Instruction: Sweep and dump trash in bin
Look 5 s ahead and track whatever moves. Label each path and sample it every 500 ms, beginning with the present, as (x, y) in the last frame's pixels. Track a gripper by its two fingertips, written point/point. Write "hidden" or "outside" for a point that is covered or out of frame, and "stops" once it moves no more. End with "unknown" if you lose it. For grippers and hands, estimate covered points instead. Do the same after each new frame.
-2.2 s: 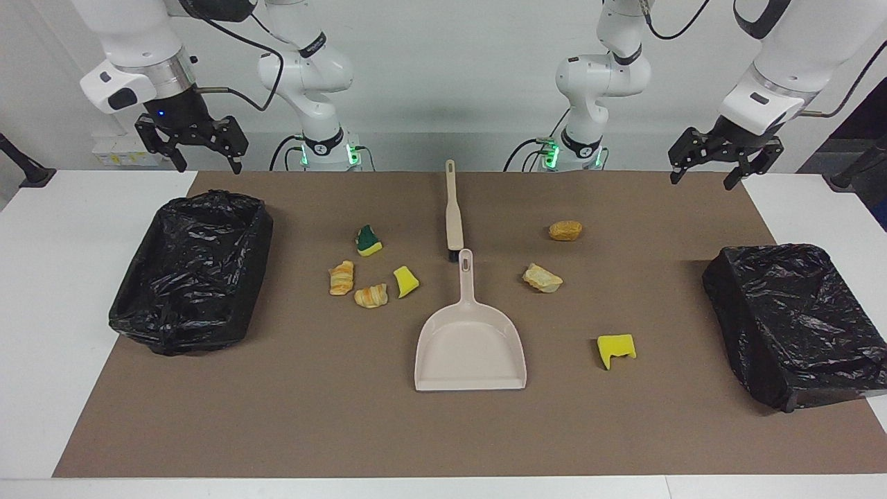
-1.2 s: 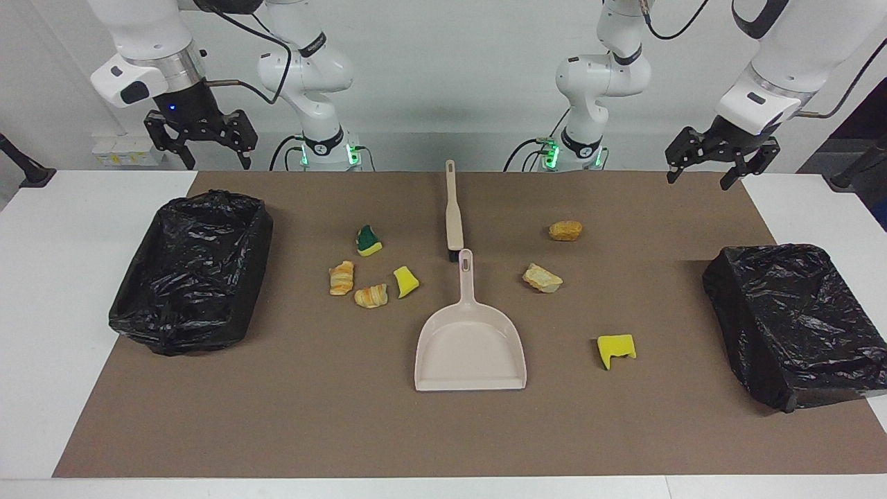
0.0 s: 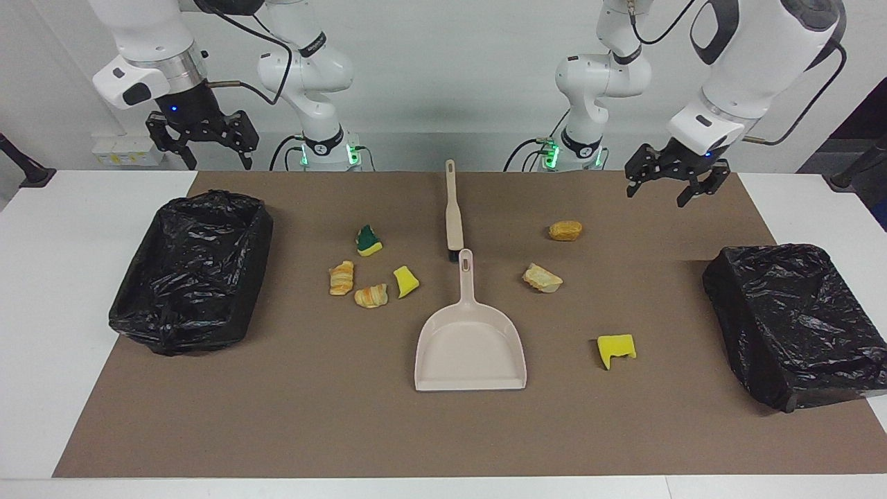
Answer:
beige hand brush: (453, 216) (453, 216) (453, 216) (453, 216) (453, 216) (453, 216) (453, 216) (453, 217) (474, 213) (549, 236) (619, 266)
robot's left gripper: (632, 195)/(678, 203) (573, 206)/(617, 215) (514, 191)/(553, 200) (456, 188)/(490, 197) (435, 180)/(467, 189) (433, 182)/(464, 189) (439, 186)/(460, 191) (447, 190)/(456, 192) (471, 179)/(480, 180) (533, 196)/(544, 195) (613, 226)/(624, 226)
robot's right gripper: (195, 167)/(247, 167) (196, 167)/(247, 167) (196, 166)/(247, 166) (197, 167)/(248, 167) (197, 167)/(248, 167) (198, 165)/(249, 165) (197, 164)/(248, 164) (209, 171)/(260, 170) (267, 202)/(316, 200) (361, 247)/(405, 247) (428, 263)/(468, 264)

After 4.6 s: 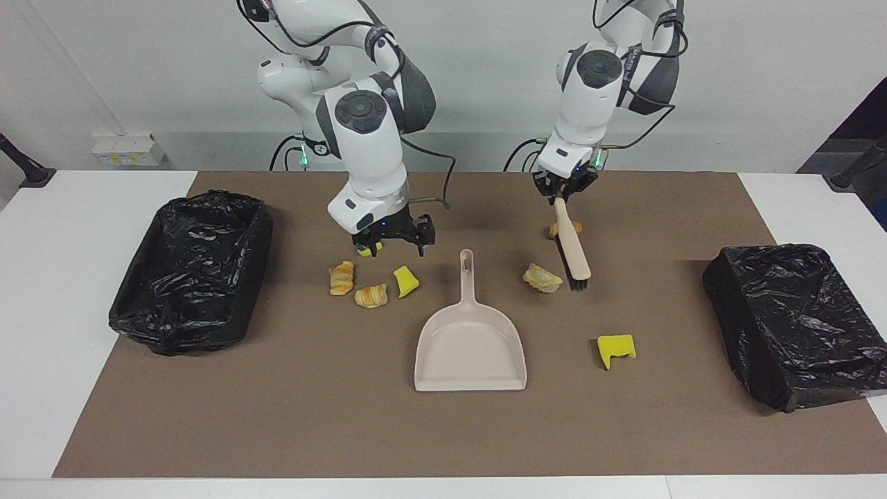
beige hand brush: (570, 243) (634, 273) (662, 295) (672, 305) (659, 314) (626, 312) (577, 285) (564, 266) (588, 258) (606, 241) (597, 220)
beige dustpan: (470, 340) (470, 340) (470, 340) (475, 341) (460, 313) (439, 276) (438, 268) (442, 269) stops
notched yellow sponge piece: (615, 349) (615, 349) (615, 349) (615, 349) (613, 348) (593, 340) (540, 317) (511, 301) stops
pale bread chunk: (542, 279) (542, 279) (542, 279) (542, 279) (542, 279) (542, 279) (536, 276) (523, 270) stops
robot's left gripper: (550, 203)/(561, 201) (627, 232)/(638, 232) (652, 258)/(663, 258) (654, 262)/(665, 262) (660, 279)/(672, 279) (628, 275)/(639, 279) (596, 250)/(606, 256) (582, 232)/(591, 239) (589, 222)/(600, 224) (576, 213)/(585, 208) (561, 208)/(565, 199)
robot's right gripper: (375, 253)/(418, 253) (439, 265)/(478, 265) (446, 278)/(482, 277) (457, 282)/(470, 282) (426, 271)/(438, 264) (373, 246)/(379, 235) (379, 248)/(383, 237) (386, 251)/(389, 240) stops

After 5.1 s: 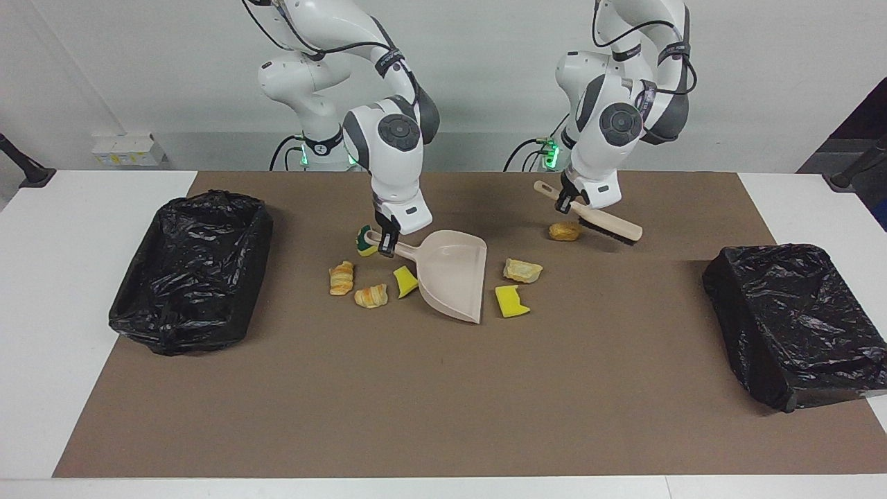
beige hand brush: (596, 218) (578, 215) (565, 222) (566, 233) (571, 227) (550, 239) (516, 240) (501, 233) (518, 242) (553, 277) (512, 268)
notched yellow sponge piece: (511, 301) (511, 301) (511, 301) (511, 301) (511, 301) (511, 301) (507, 305) (503, 306) (500, 306) (500, 306) (458, 283)
pale bread chunk: (523, 270) (523, 270) (523, 270) (523, 270) (523, 270) (521, 273) (495, 279) (461, 278) (439, 277) stops
golden brown bread roll: (565, 230) (564, 228) (558, 236) (550, 254) (549, 253) (532, 257) (495, 254) (480, 254) (485, 260) (501, 267) (486, 257)
robot's left gripper: (560, 207)/(564, 199) (536, 204)/(540, 196) (531, 210)/(535, 202) (531, 224)/(535, 216) (536, 208)/(543, 202) (526, 211)/(534, 207) (507, 209)/(517, 209) (485, 200)/(494, 203) (523, 202)/(533, 205) (554, 243)/(564, 246) (520, 238)/(530, 241)

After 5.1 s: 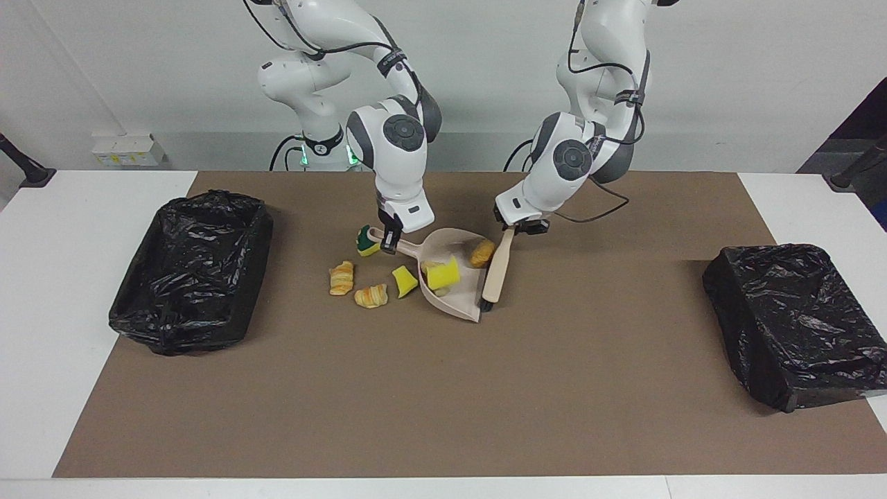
beige hand brush: (499, 262) (477, 253) (482, 252) (510, 250) (570, 261) (568, 261) (528, 245) (486, 223) stops
beige dustpan: (448, 270) (448, 270) (447, 270) (443, 270) (431, 272) (388, 272) (301, 255) (201, 236) (164, 248) (160, 251) (169, 223)
notched yellow sponge piece: (443, 274) (464, 234) (464, 233) (464, 233) (451, 231) (409, 227) (321, 209) (224, 194) (212, 211) (231, 225) (227, 226)
pale bread chunk: (438, 277) (437, 277) (436, 277) (434, 279) (422, 280) (376, 282) (288, 269) (188, 249) (178, 265) (220, 279) (222, 273)
golden brown bread roll: (482, 254) (459, 248) (460, 248) (459, 248) (447, 247) (409, 244) (327, 227) (228, 212) (203, 229) (223, 246) (233, 249)
robot's left gripper: (506, 231)/(515, 234) (485, 218)/(494, 223) (485, 217)/(495, 221) (510, 210)/(520, 213) (553, 221)/(564, 221) (551, 223)/(562, 222) (508, 215)/(518, 214) (470, 191)/(480, 190) (471, 196)/(481, 196) (472, 195)/(484, 195) (481, 195)/(515, 192)
robot's right gripper: (391, 253)/(395, 243) (391, 253)/(394, 243) (391, 253)/(394, 243) (387, 255)/(390, 245) (374, 260)/(377, 249) (325, 263)/(329, 251) (232, 250)/(238, 237) (119, 222)/(125, 211) (71, 232)/(78, 219) (82, 237)/(88, 224) (65, 184)/(73, 171)

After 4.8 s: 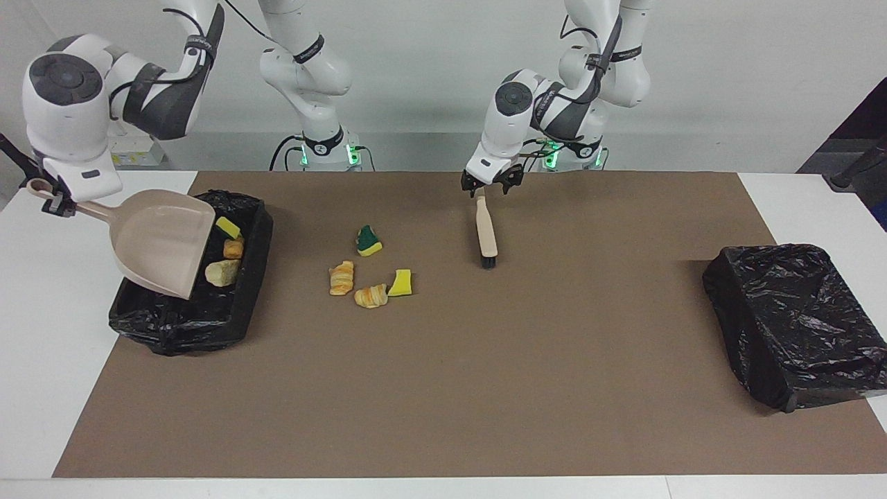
beige dustpan: (155, 238) (196, 191) (287, 243) (378, 296) (453, 338) (475, 346) (488, 351) stops
robot's left gripper: (472, 196)/(502, 193) (521, 197)/(557, 196) (597, 209)/(638, 210) (653, 200)/(699, 201) (658, 194)/(705, 196) (661, 191)/(708, 194) (671, 185)/(719, 187) (673, 180)/(721, 182) (663, 194)/(712, 197) (641, 230)/(689, 235) (637, 259)/(684, 263)
robot's right gripper: (68, 211)/(75, 198) (112, 144)/(123, 132) (244, 168)/(260, 163) (358, 231)/(373, 229) (442, 266)/(456, 264) (470, 283)/(483, 282) (470, 289)/(483, 287) (466, 289)/(488, 286) (467, 250)/(506, 248) (467, 198)/(501, 194) (462, 181)/(493, 177)

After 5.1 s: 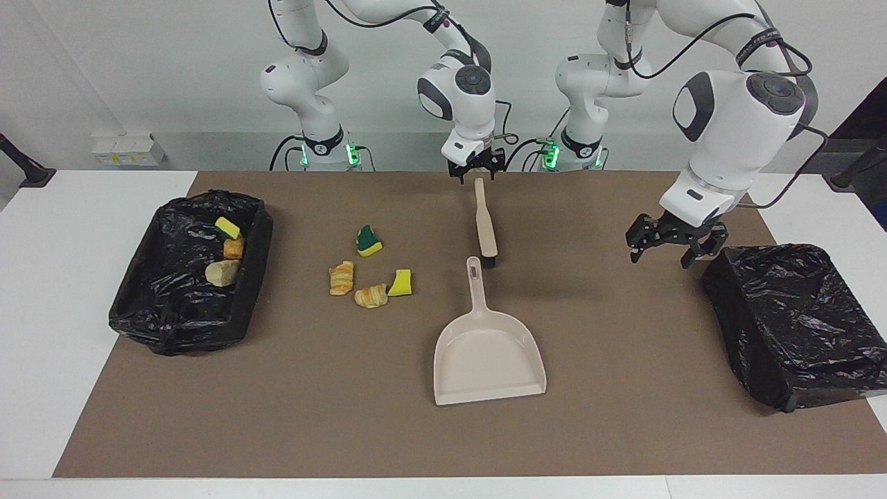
beige hand brush: (485, 222) (486, 222) (488, 222) (461, 203) (393, 209) (325, 233) (316, 248) (341, 252) (343, 238) (343, 221) (353, 225)
beige dustpan: (488, 351) (488, 351) (488, 351) (488, 351) (488, 351) (488, 351) (488, 351) (488, 351) (492, 354) (503, 343) (505, 313)
striped croissant piece: (341, 277) (341, 277) (341, 277) (341, 277) (341, 277) (341, 277) (341, 277) (359, 277) (367, 277) stops
robot's left gripper: (637, 259)/(684, 264) (639, 260)/(686, 265) (639, 259)/(686, 265) (638, 259)/(685, 265) (623, 260)/(669, 267) (528, 277)/(571, 284) (467, 289)/(506, 292) (456, 290)/(492, 291) (470, 290)/(483, 291) (540, 285)/(553, 291) (560, 271)/(568, 282)
robot's right gripper: (463, 182)/(491, 178) (468, 189)/(492, 185) (477, 191)/(485, 189) (455, 170)/(465, 169) (395, 162)/(406, 161) (324, 189)/(335, 189) (315, 206)/(325, 207) (342, 213)/(352, 213) (349, 205)/(359, 205) (348, 175)/(358, 177) (360, 186)/(369, 188)

